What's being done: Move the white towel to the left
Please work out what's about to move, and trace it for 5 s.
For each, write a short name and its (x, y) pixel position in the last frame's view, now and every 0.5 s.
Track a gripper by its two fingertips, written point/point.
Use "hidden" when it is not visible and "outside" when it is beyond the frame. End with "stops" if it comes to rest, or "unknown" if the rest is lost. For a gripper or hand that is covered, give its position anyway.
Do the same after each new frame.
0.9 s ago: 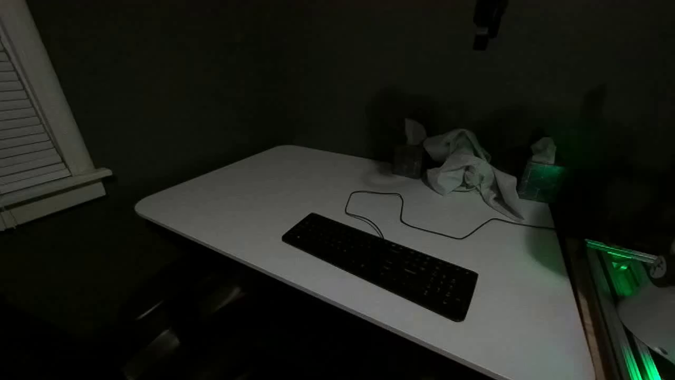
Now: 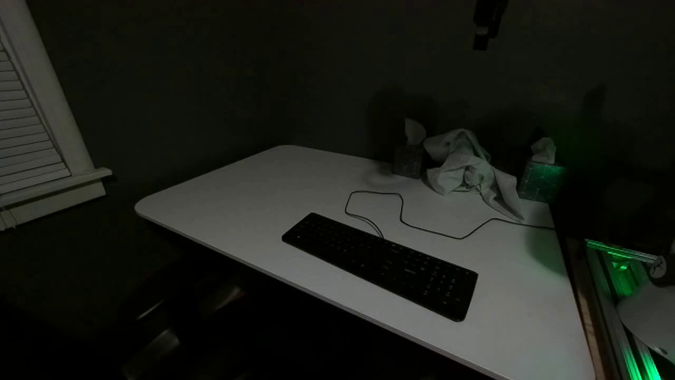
white towel: (470, 170) (470, 170) (470, 170) (470, 170) (470, 170) (471, 170) (472, 170) (477, 169) (482, 168) (471, 174) (430, 171)
gripper: (490, 37)/(480, 49) (488, 39)/(476, 52) (480, 63)/(458, 80) (466, 102)/(445, 118) (458, 118)/(440, 133) (456, 118)/(443, 135) (468, 122)/(464, 133) (476, 129)/(475, 130) (485, 121)/(485, 121) (483, 93)/(483, 94) (437, 86)/(437, 86)

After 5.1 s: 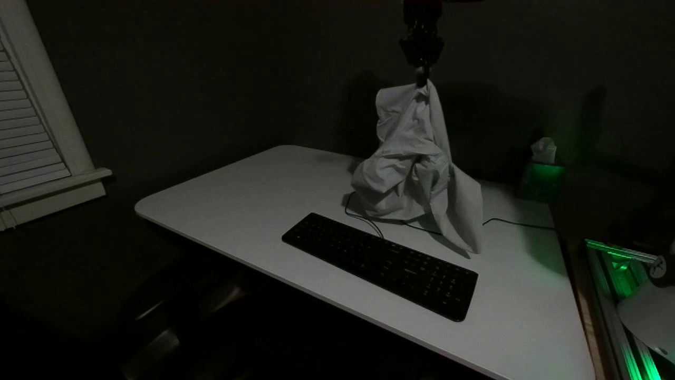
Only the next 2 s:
white towel: (417, 169) (379, 199) (356, 211) (344, 227) (333, 243)
gripper: (425, 86)/(424, 86) (387, 96)/(386, 96) (355, 116)/(355, 115) (349, 130)/(338, 129) (379, 103)/(353, 106)

